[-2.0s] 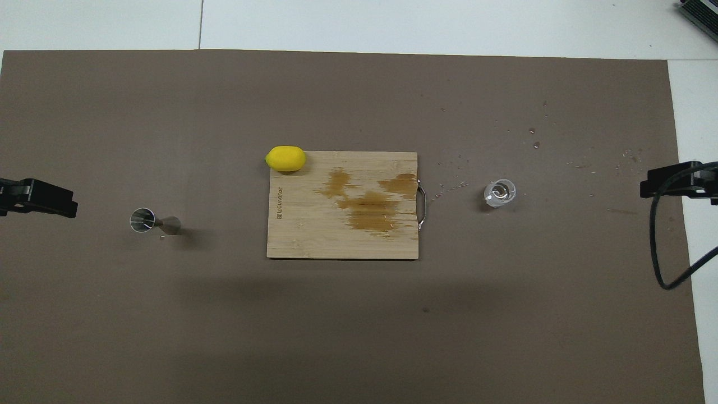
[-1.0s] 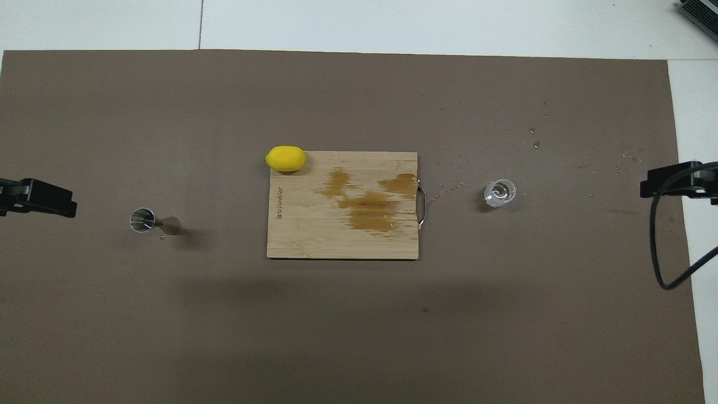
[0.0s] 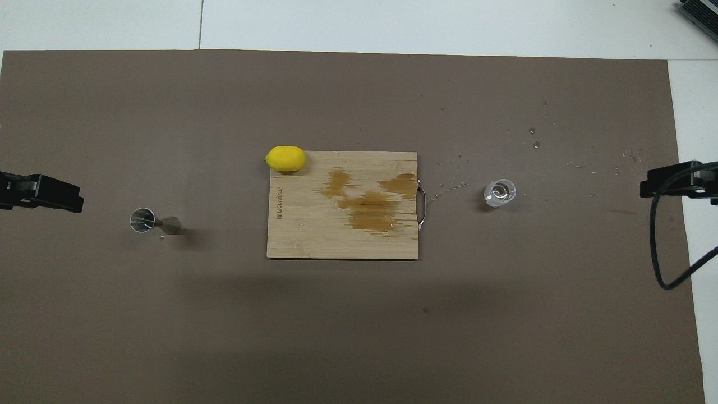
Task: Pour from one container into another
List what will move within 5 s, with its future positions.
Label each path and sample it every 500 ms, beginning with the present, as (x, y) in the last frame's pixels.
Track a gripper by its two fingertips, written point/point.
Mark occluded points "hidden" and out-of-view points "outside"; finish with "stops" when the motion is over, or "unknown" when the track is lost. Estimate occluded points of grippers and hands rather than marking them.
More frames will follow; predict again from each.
robot's left gripper: (67, 205)/outside (77, 192)/(13, 197) (102, 188)/(47, 199) (110, 193)/(57, 204) (111, 186)/(60, 200) (98, 182)/(61, 208) (110, 180)/(84, 211) (98, 186)/(80, 210) (99, 197)/(97, 205) (87, 225)/(106, 206) (95, 242)/(114, 203)
robot's right gripper: (714, 196)/(647, 189) (714, 196)/(647, 189) (714, 196)/(647, 189) (717, 203)/(651, 196) (686, 226)/(636, 202) (583, 202)/(558, 163) (556, 202)/(553, 158) (536, 200)/(540, 159) (520, 212)/(524, 172) (511, 219)/(513, 181) (502, 221)/(502, 182)

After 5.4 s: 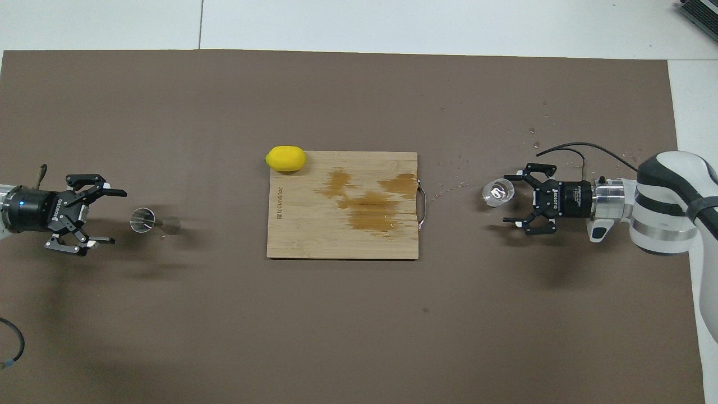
metal jigger: (155, 222) (155, 222) (155, 222) (155, 222) (155, 223) (154, 225) (169, 217) (194, 206) (245, 199) (297, 191) (318, 193)
small clear glass: (498, 192) (498, 192) (498, 192) (498, 192) (498, 192) (497, 194) (495, 186) (494, 171) (486, 162) (466, 158) (452, 162)
robot's left gripper: (104, 241)/(116, 196) (120, 240)/(125, 194) (131, 248)/(136, 203) (139, 252)/(144, 207) (140, 251)/(145, 208) (146, 241)/(149, 216) (158, 231)/(160, 207) (187, 218)/(191, 193) (248, 210)/(250, 185) (305, 202)/(304, 178) (343, 201)/(340, 177)
robot's right gripper: (502, 217)/(503, 178) (497, 213)/(496, 175) (492, 213)/(490, 174) (493, 213)/(492, 175) (494, 213)/(492, 177) (489, 205)/(488, 184) (487, 197)/(486, 177) (484, 181)/(484, 158) (475, 175)/(475, 151) (456, 172)/(456, 147) (446, 173)/(447, 148)

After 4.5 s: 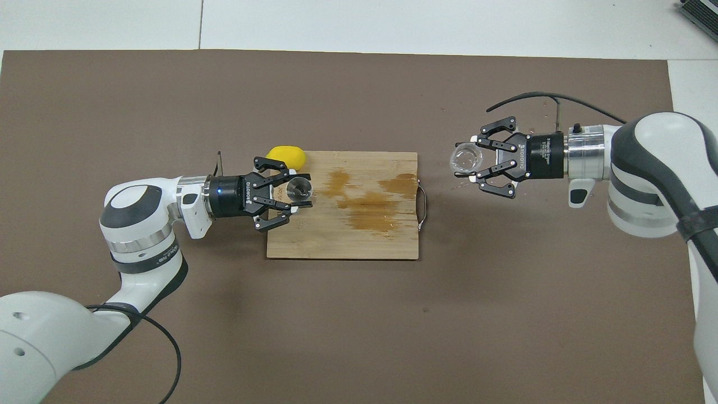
metal jigger: (300, 191) (319, 193) (338, 196) stops
small clear glass: (466, 158) (451, 162) (437, 165) (425, 168) (411, 171) (391, 176) (374, 180) (363, 184) (359, 186) stops
robot's left gripper: (308, 201)/(307, 177) (344, 201)/(341, 177) (355, 204)/(350, 182) (350, 205)/(345, 183) (347, 214)/(338, 179) (336, 212)/(325, 171) (306, 212)/(295, 171) (253, 217)/(246, 174) (183, 238)/(182, 192) (115, 246)/(117, 195) (50, 257)/(57, 203)
robot's right gripper: (455, 172)/(456, 147) (446, 173)/(446, 148) (426, 180)/(426, 155) (426, 179)/(426, 154) (402, 186)/(402, 161) (381, 189)/(382, 164) (368, 194)/(369, 169) (360, 198)/(360, 173) (357, 199)/(357, 174) (356, 205)/(355, 180) (355, 199)/(355, 174)

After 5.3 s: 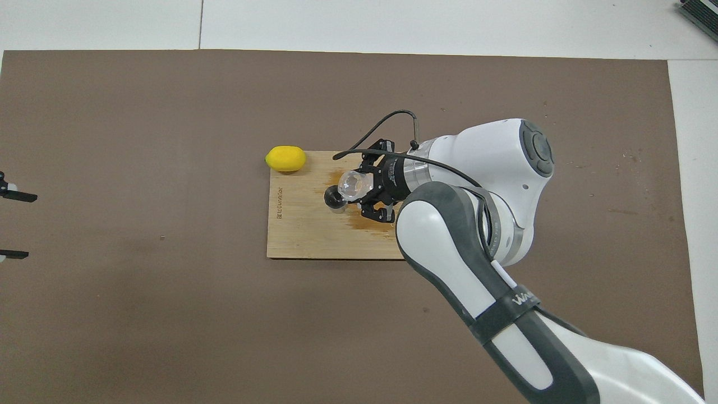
robot's left gripper: (11, 255)/(20, 201) (17, 239)/(9, 190) (51, 224)/(9, 199) (38, 213)/outside (15, 202)/outside (19, 202)/outside (25, 202)/outside (53, 196)/outside (61, 183)/outside (55, 179)/outside (53, 178)/outside

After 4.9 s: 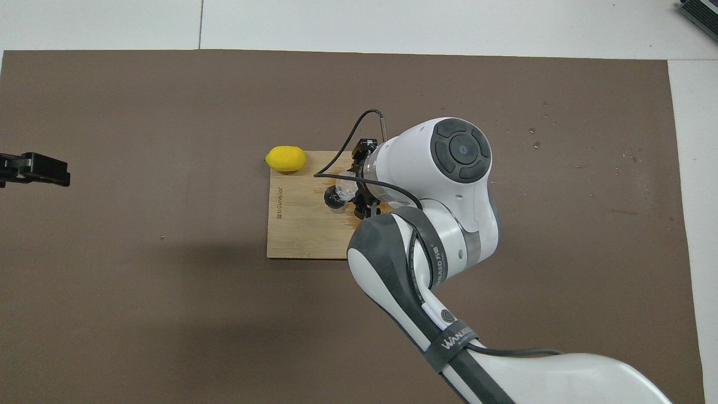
small clear glass: (347, 189) (347, 177) (364, 151) (421, 135) (500, 150) (545, 180) (545, 192) (521, 190) (500, 189) (495, 193) (493, 198)
robot's left gripper: (53, 178)/outside (53, 177)/outside (47, 194)/outside (6, 203)/outside (15, 203)/outside (5, 194)/outside (10, 194)/outside (12, 194)/outside stops
robot's right gripper: (353, 197)/(352, 172) (346, 191)/(346, 166) (358, 167)/(360, 141) (413, 150)/(415, 124) (491, 160)/(495, 135) (543, 193)/(546, 168) (534, 208)/(537, 186) (510, 198)/(513, 176) (485, 198)/(488, 176) (487, 201)/(490, 180) (484, 206)/(486, 185)

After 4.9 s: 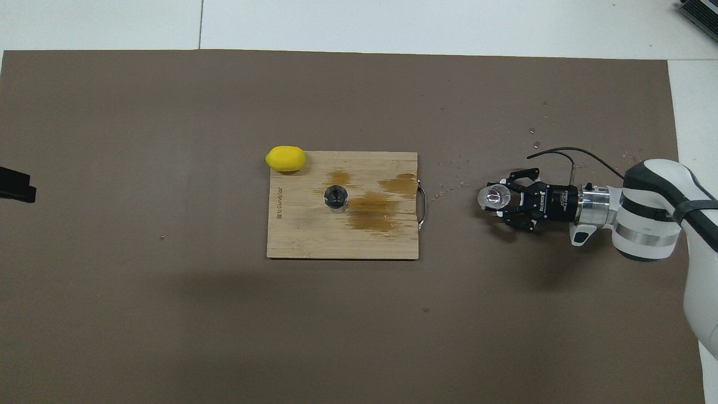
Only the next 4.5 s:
robot's left gripper: (16, 194)/outside (17, 194)/outside (17, 194)/outside (17, 194)/outside (17, 194)/outside (21, 194)/outside (36, 192)/outside (43, 186)/outside stops
robot's right gripper: (484, 206)/(486, 185) (488, 212)/(491, 177) (506, 204)/(508, 160) (525, 205)/(519, 161) (571, 203)/(551, 162) (630, 187)/(589, 161) (692, 195)/(634, 178) (709, 203)/(645, 187) outside/(654, 195) outside/(657, 196)

